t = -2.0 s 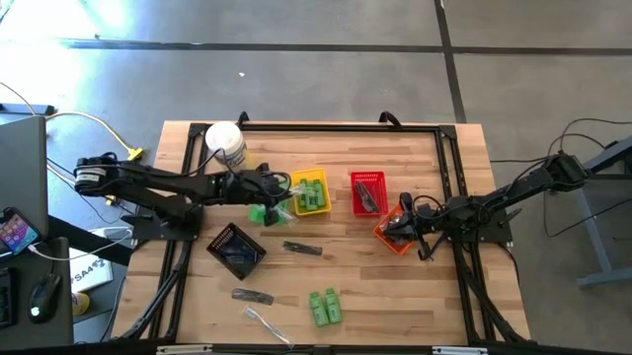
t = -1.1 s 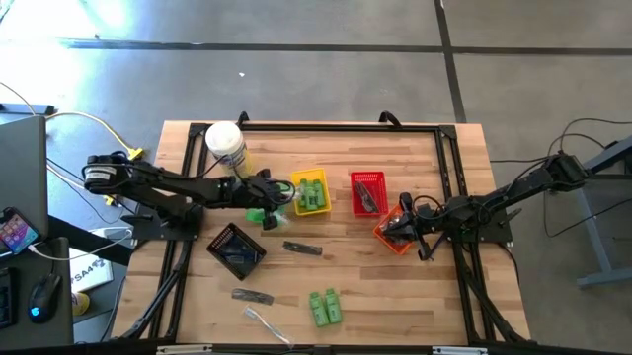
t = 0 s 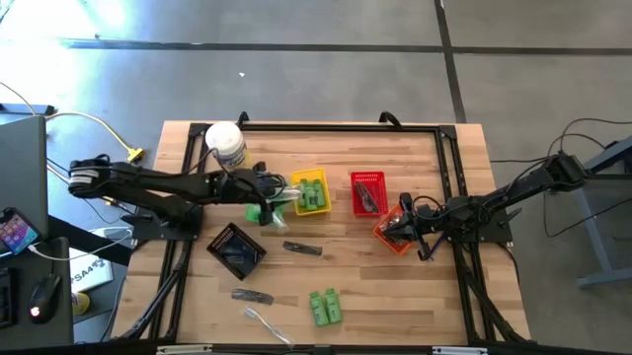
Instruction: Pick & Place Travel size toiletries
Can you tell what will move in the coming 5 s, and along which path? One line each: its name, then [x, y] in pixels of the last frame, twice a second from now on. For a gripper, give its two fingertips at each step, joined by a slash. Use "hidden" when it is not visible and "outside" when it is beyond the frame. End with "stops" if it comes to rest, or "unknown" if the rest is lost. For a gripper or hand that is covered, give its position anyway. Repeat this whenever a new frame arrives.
robot's left gripper: [287, 186]/[289, 200] [280, 219]/[276, 233] [283, 214]/[281, 228] [287, 213]/[287, 219] [290, 213]/[290, 214] [287, 196]/[287, 196] [282, 189]/[282, 189] [282, 194]/[283, 196] [272, 189]/[275, 201] [261, 217]/[259, 225] [249, 227]/[249, 227]

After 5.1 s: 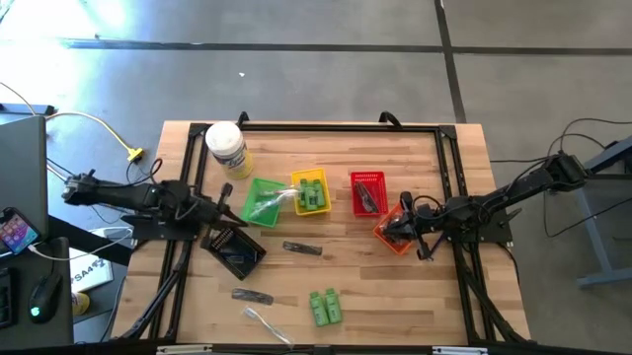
robot's right gripper: [384, 231]/[384, 231] [384, 231]/[384, 231] [383, 229]/[383, 229] [383, 228]/[383, 228] [383, 229]/[383, 229] [382, 226]/[382, 225] [382, 226]/[382, 226] [382, 226]/[382, 226] [382, 227]/[381, 227] [398, 245]/[398, 245] [434, 254]/[434, 252]

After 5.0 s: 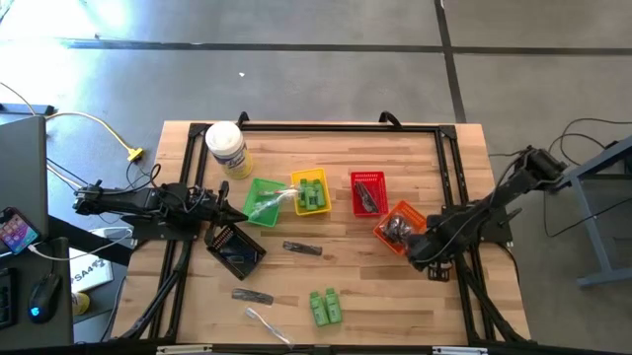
blue disposable razor: hidden hidden hidden hidden hidden hidden [400, 264] [407, 241] [401, 231] [393, 224] [388, 216]
robot's left gripper: [247, 220]/[247, 220] [247, 220]/[247, 220] [247, 220]/[247, 220] [248, 219]/[248, 219] [248, 219]/[248, 219] [247, 220]/[247, 220] [247, 220]/[247, 220] [247, 220]/[247, 220] [250, 212]/[250, 212] [276, 198]/[276, 211] [326, 201]/[324, 221]
robot's right gripper: [434, 254]/[434, 252] [439, 256]/[436, 243] [432, 262]/[430, 252] [417, 277]/[415, 267] [419, 278]/[417, 269] [417, 273]/[417, 271] [393, 278]/[392, 277] [402, 250]/[402, 249] [402, 234]/[402, 233] [394, 226]/[394, 224] [384, 219]/[384, 218]

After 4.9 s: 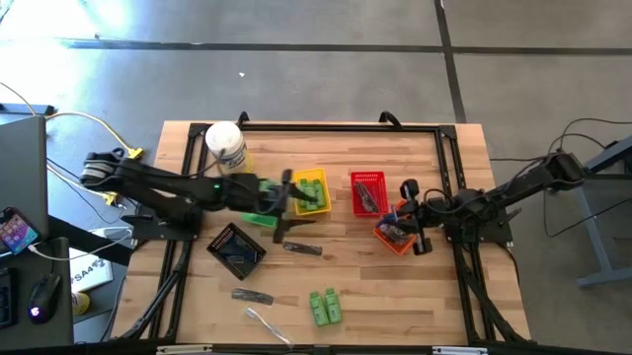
blue disposable razor: [391, 216] [374, 215] [366, 216] [357, 217] [345, 216] [308, 213] [250, 210] [219, 207] [207, 206] [219, 218] [232, 230]
robot's left gripper: [317, 201]/[315, 220] [353, 211]/[349, 230] [358, 211]/[354, 231] [355, 220]/[353, 227] [353, 224]/[353, 226] [319, 215]/[319, 216] [257, 210]/[256, 211] [235, 209]/[234, 211] [226, 210]/[225, 211] [226, 212]/[225, 214] [235, 222]/[234, 224]
robot's right gripper: [386, 220]/[385, 218] [370, 219]/[370, 218] [350, 217]/[350, 216] [347, 216]/[347, 214] [348, 222]/[347, 212] [375, 225]/[373, 205] [396, 216]/[395, 215] [397, 218]/[397, 217] [403, 207]/[403, 207] [402, 210]/[402, 209] [400, 213]/[400, 213]

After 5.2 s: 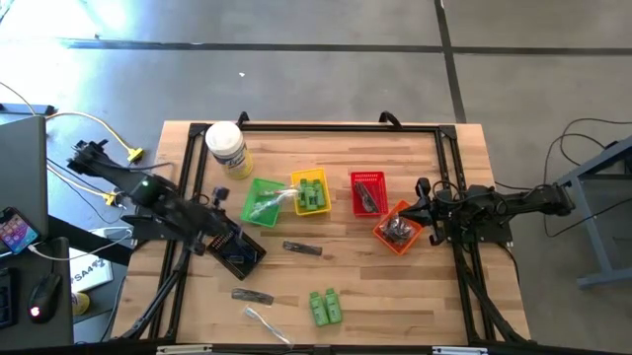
blue disposable razor: [237, 235] hidden hidden hidden hidden hidden hidden hidden [238, 258] stops
robot's left gripper: [238, 226]/[237, 227] [230, 238]/[229, 239] [225, 243]/[224, 244] [229, 246]/[229, 247] [229, 244]/[228, 245] [229, 243]/[227, 247] [219, 237]/[217, 240] [245, 252]/[244, 252] [252, 249]/[252, 249] [259, 232]/[259, 232] [258, 234]/[258, 234]

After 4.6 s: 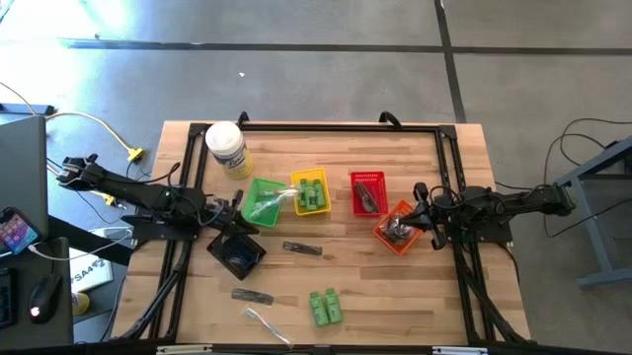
robot's left gripper: [259, 232]/[259, 232] [258, 234]/[258, 234] [257, 234]/[257, 234] [256, 248]/[256, 248] [261, 238]/[261, 238] stops
robot's right gripper: [400, 222]/[400, 221] [398, 214]/[398, 214] [395, 214]/[395, 213] [391, 209]/[391, 209] [391, 212]/[391, 212] [387, 220]/[387, 220] [362, 231]/[362, 231] [317, 245]/[318, 243] [301, 262]/[302, 246] [296, 259]/[296, 244] [295, 253]/[296, 238]

